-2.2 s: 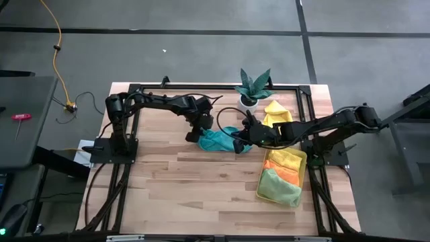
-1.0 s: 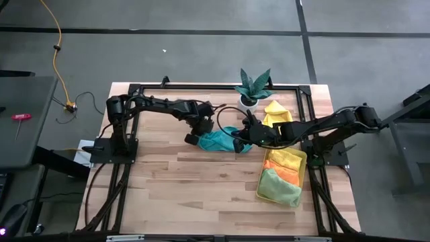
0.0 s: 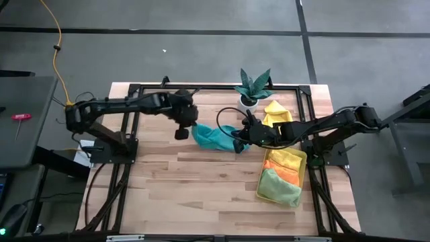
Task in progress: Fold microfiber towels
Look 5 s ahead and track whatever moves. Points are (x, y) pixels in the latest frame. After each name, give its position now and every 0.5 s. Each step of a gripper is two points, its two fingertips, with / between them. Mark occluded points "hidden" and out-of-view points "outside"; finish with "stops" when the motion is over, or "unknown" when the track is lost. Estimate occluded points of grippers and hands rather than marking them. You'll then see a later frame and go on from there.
teal microfiber towel: (218, 138) (209, 142) (205, 145) (205, 146) (205, 146) (205, 146) (203, 145) (198, 142) (192, 138) (194, 141) (196, 144)
robot's left gripper: (196, 125)/(196, 125) (193, 139)/(193, 139) (193, 143)/(193, 143) (188, 143)/(188, 143) (185, 139)/(185, 139) (185, 139)/(185, 139) (185, 139)/(185, 139) (186, 139)/(186, 139) (183, 132)/(183, 132) (176, 121)/(176, 121) (170, 126)/(170, 126)
robot's right gripper: (231, 133)/(231, 133) (230, 141)/(230, 141) (227, 164)/(229, 158) (212, 155)/(214, 147) (212, 161)/(213, 152) (211, 156)/(212, 148) (211, 154)/(213, 147) (210, 147)/(213, 140) (203, 141)/(205, 138) (209, 147)/(209, 147) (226, 150)/(226, 150)

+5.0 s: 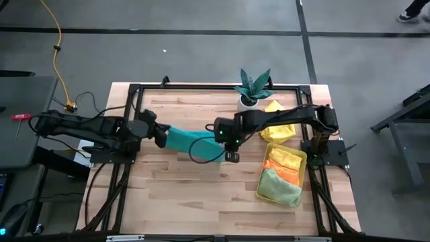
teal microfiber towel: (196, 144) (198, 147) (197, 147) (197, 147) (197, 147) (197, 148) (195, 155) (193, 161) (193, 165) (194, 168) (193, 171)
robot's left gripper: (170, 126)/(170, 126) (174, 146)/(174, 146) (175, 145)/(175, 145) (174, 146)/(174, 146) (175, 146)/(175, 146) (175, 146)/(175, 146) (174, 146)/(174, 146) (166, 165)/(166, 165) (162, 167)/(162, 167) (161, 184)/(161, 184) (161, 183)/(161, 183)
robot's right gripper: (226, 150)/(226, 150) (223, 154)/(223, 154) (220, 151)/(220, 150) (229, 159)/(232, 152) (224, 157)/(227, 149) (222, 156)/(225, 151) (223, 150)/(223, 150) (219, 168)/(219, 168) (222, 166)/(222, 166) (227, 186)/(227, 186) (222, 178)/(222, 178)

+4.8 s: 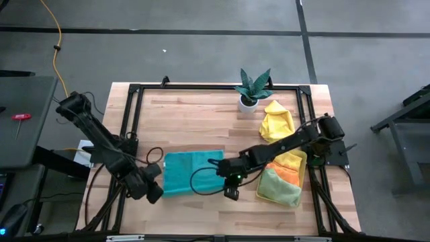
robot's left gripper: (159, 192)/(159, 192) (160, 165)/(160, 165) (164, 150)/(164, 150) (163, 151)/(163, 151) (163, 151)/(163, 151) (157, 147)/(161, 150) (162, 146)/(166, 151) (168, 144)/(171, 150) (168, 145)/(171, 150) (162, 146)/(166, 149) (157, 159)/(157, 159)
robot's right gripper: (225, 188)/(225, 188) (220, 165)/(220, 165) (222, 164)/(222, 164) (221, 161)/(221, 161) (220, 159)/(220, 159) (218, 156)/(223, 152) (218, 155)/(222, 151) (217, 150)/(221, 146) (217, 152)/(222, 148) (233, 165)/(237, 159) (238, 159)/(242, 155)

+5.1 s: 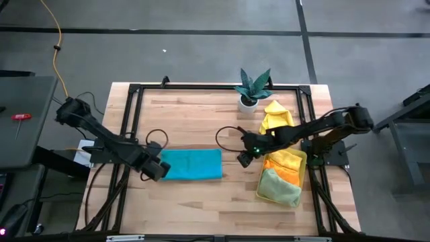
teal microfiber towel: (191, 165) (195, 165) (200, 164) (202, 163) (203, 163) (203, 163) (203, 163) (205, 162) (209, 161) (213, 159) (213, 159)
robot's left gripper: (156, 161)/(156, 161) (162, 166)/(162, 166) (175, 164)/(175, 164) (165, 160)/(165, 160) (164, 161)/(164, 161) (167, 162)/(167, 162) (167, 163)/(167, 163) (168, 163)/(168, 163) (168, 163)/(168, 163) (167, 154)/(167, 154) (170, 153)/(170, 153)
robot's right gripper: (239, 159)/(243, 155) (237, 159)/(242, 155) (236, 159)/(241, 156) (231, 165)/(236, 165) (224, 164)/(231, 163) (224, 162)/(231, 161) (229, 160)/(236, 160) (228, 165)/(235, 164) (232, 161)/(232, 161) (243, 152)/(243, 152) (231, 155)/(231, 155)

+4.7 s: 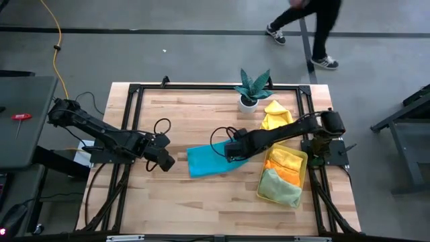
teal microfiber towel: (215, 159) (211, 160) (208, 160) (204, 161) (204, 161) (204, 161) (204, 161) (206, 160) (220, 154) (227, 155) (224, 161)
robot's left gripper: (168, 153)/(168, 153) (172, 156)/(172, 156) (180, 165)/(180, 165) (180, 165)/(180, 165) (180, 164)/(180, 164) (176, 163)/(176, 163) (180, 158)/(180, 158) (180, 159)/(180, 159) (183, 161)/(183, 161) (199, 168)/(199, 168) (214, 166)/(214, 166)
robot's right gripper: (242, 150)/(242, 150) (221, 156)/(221, 156) (209, 159)/(209, 159) (201, 161)/(201, 161) (197, 162)/(197, 162) (197, 158)/(203, 157) (214, 159)/(221, 157) (213, 165)/(218, 164) (235, 154)/(235, 153) (237, 157)/(237, 157) (235, 163)/(235, 163)

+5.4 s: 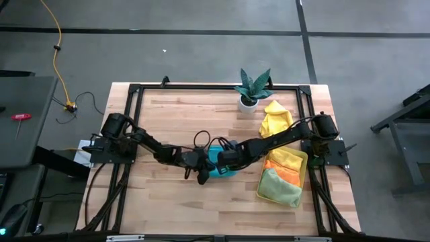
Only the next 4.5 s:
teal microfiber towel: (222, 162) (216, 163) (213, 163) (211, 163) (211, 164) (210, 165) (210, 166) stops
robot's left gripper: (214, 168)/(214, 168) (213, 167)/(213, 167) (210, 165)/(210, 165) (198, 157)/(198, 157) (204, 163)/(204, 163) (205, 167)/(205, 167) (201, 164)/(201, 164) (184, 148)/(184, 148) (180, 149)/(180, 149) (180, 150)/(180, 150)
robot's right gripper: (230, 165)/(230, 165) (218, 165)/(218, 165) (214, 166)/(214, 166) (214, 166)/(214, 166) (212, 166)/(212, 166) (207, 166)/(208, 166) (205, 170)/(212, 169) (208, 165)/(216, 163) (214, 174)/(214, 174) (207, 177)/(207, 177)

